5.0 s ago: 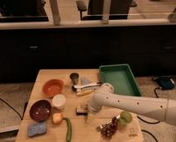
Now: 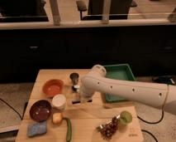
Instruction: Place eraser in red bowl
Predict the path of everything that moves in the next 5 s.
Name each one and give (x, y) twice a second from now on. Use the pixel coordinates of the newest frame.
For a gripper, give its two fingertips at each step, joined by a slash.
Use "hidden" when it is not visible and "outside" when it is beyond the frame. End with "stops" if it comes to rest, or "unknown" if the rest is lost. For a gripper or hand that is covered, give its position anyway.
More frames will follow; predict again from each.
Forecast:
black and beige eraser: (82, 99) (80, 98) (78, 96) (77, 94) (75, 92) (73, 90) (71, 89) (70, 87) (68, 85) (66, 83) (64, 81)
robot's right gripper: (81, 99)/(81, 98) (79, 96)/(79, 95) (77, 94)/(77, 93) (74, 92)/(74, 91) (72, 90)/(72, 89) (70, 89)/(69, 88) (68, 87)/(67, 86) (67, 85)/(66, 84) (66, 84)/(65, 83) (65, 83)/(64, 82) (63, 82)/(63, 81)

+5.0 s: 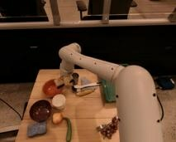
black and beige eraser: (64, 81) (64, 82) (63, 82) (62, 82) (61, 82) (60, 82) (60, 82) (59, 82) (58, 82) (57, 82) (56, 82)
robot's right gripper: (63, 82)/(63, 81) (62, 82)/(62, 81) (61, 82)/(61, 81) (59, 82)/(59, 81) (58, 83)/(57, 82) (56, 83)/(55, 82) stops

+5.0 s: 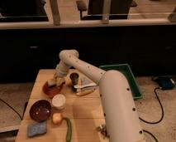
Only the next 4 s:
robot's right gripper: (55, 83)/(55, 82) (56, 83)/(55, 82) (56, 83)/(55, 82) (56, 83)/(55, 82) (56, 83)/(55, 82) (56, 83)/(55, 82) (56, 83)/(55, 82) (56, 83)/(56, 82) (57, 87)/(54, 79)

